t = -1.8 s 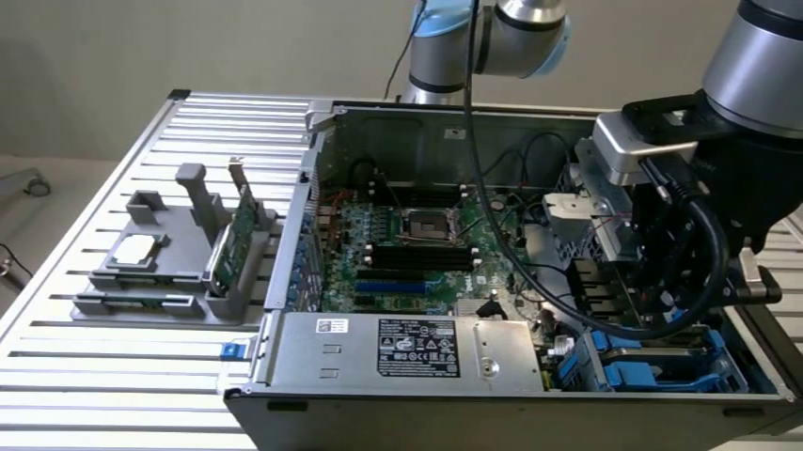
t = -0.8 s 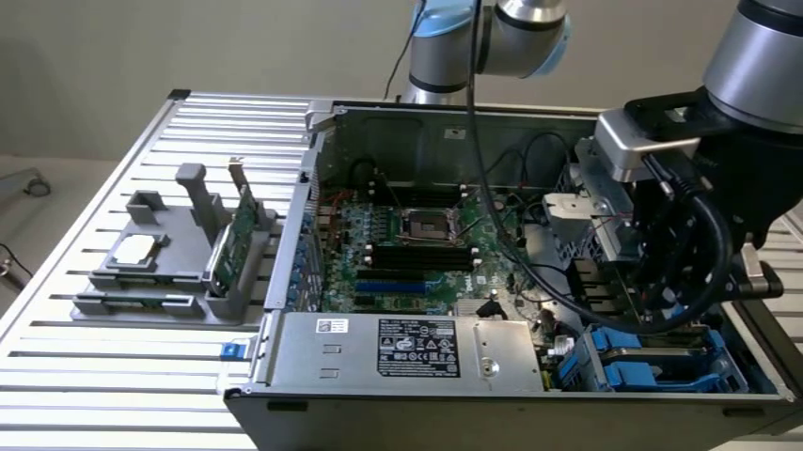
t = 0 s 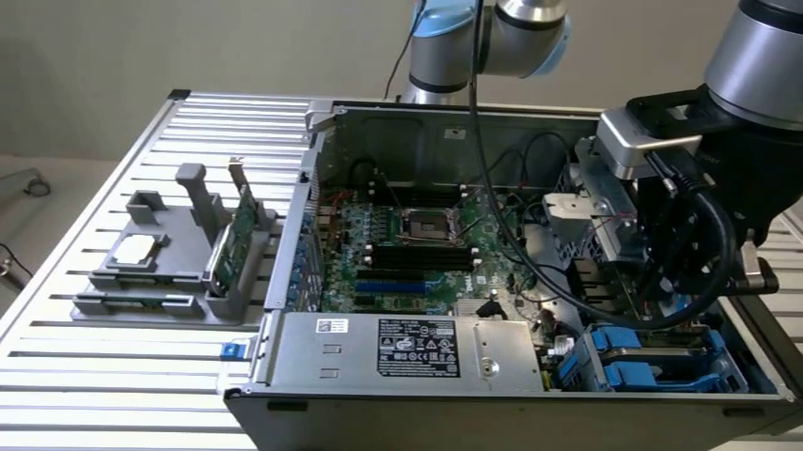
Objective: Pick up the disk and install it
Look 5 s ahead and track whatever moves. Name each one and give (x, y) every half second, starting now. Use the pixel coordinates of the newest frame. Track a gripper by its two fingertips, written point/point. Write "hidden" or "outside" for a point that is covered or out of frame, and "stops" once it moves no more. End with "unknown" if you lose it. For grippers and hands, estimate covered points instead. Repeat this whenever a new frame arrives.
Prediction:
gripper: (650, 288)/(654, 296) (650, 289)/(654, 295) (649, 290)/(653, 296) (649, 292)/(653, 298) (649, 295)/(652, 301) (649, 296)/(653, 302) (651, 299)/(655, 305) (653, 302)/(656, 308) (655, 306)/(658, 313) (657, 311)/(660, 317) (658, 317)/(662, 323)

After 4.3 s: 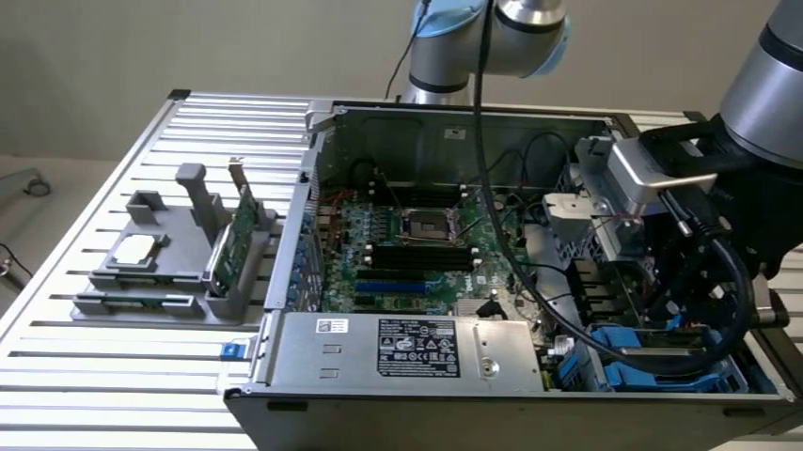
gripper: (656, 309)/(660, 315) (658, 314)/(662, 321) (658, 320)/(661, 327) stops

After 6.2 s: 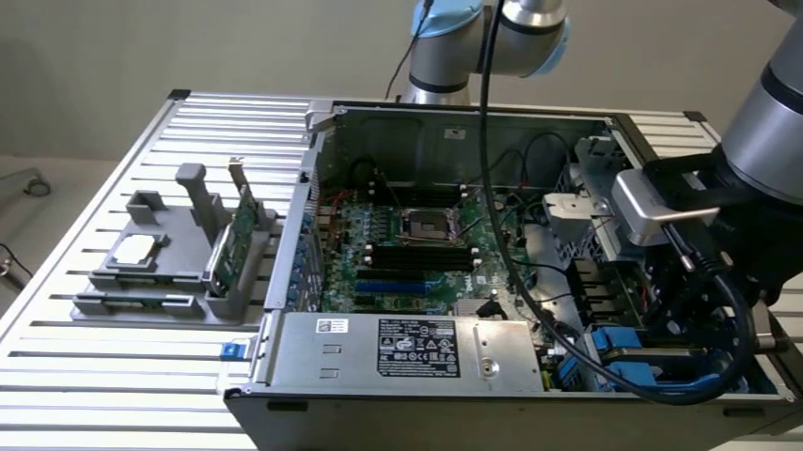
gripper: (657, 326)/(661, 333) (657, 328)/(660, 335) (655, 331)/(659, 338) (654, 332)/(658, 339) (654, 332)/(657, 339) (652, 333)/(656, 340) (651, 332)/(656, 341) (649, 322)/(662, 347) (658, 309)/(674, 339) (666, 302)/(682, 329) (676, 310)/(677, 311)

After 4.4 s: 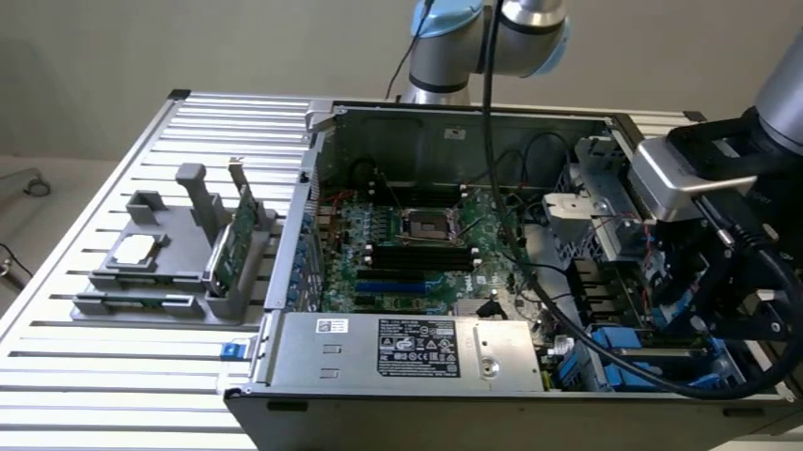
gripper: (665, 302)/(682, 330) (673, 308)/(678, 316) (678, 307)/(678, 308) (678, 306)/(679, 307) (678, 309)/(678, 310) (676, 314)/(677, 315) (675, 317)/(675, 318) (674, 319)/(674, 319) (672, 319)/(672, 320) (680, 311)/(681, 312) (679, 302)/(679, 303)

